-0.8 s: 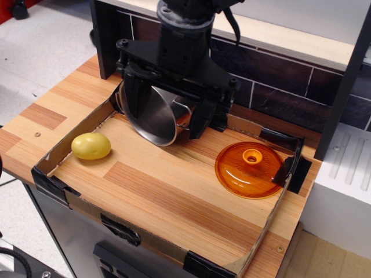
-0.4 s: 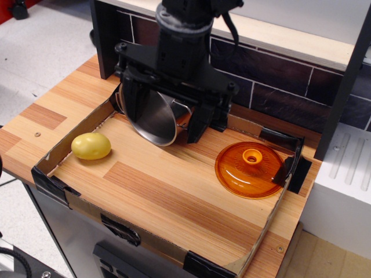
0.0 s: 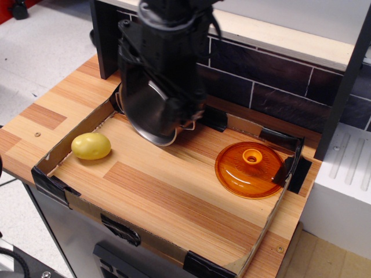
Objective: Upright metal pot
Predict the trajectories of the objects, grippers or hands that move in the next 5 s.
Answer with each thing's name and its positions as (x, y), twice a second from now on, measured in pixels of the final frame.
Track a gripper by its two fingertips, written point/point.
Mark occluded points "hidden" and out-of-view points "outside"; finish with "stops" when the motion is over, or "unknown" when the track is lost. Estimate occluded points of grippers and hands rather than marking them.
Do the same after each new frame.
metal pot: (163, 103) (163, 103) (163, 103) (163, 103) (163, 101) (162, 99) (171, 110) (169, 120) (164, 122) (161, 126) (156, 134)
black robot gripper: (131, 107)/(166, 133) (139, 94)/(137, 123) (147, 88)/(136, 116) (156, 84)/(144, 113) (155, 80)/(147, 103) (152, 75)/(148, 91) (146, 81)/(146, 90) (133, 90)/(137, 96) (125, 91)/(132, 97) (121, 97)/(129, 101) (128, 100)/(135, 102)

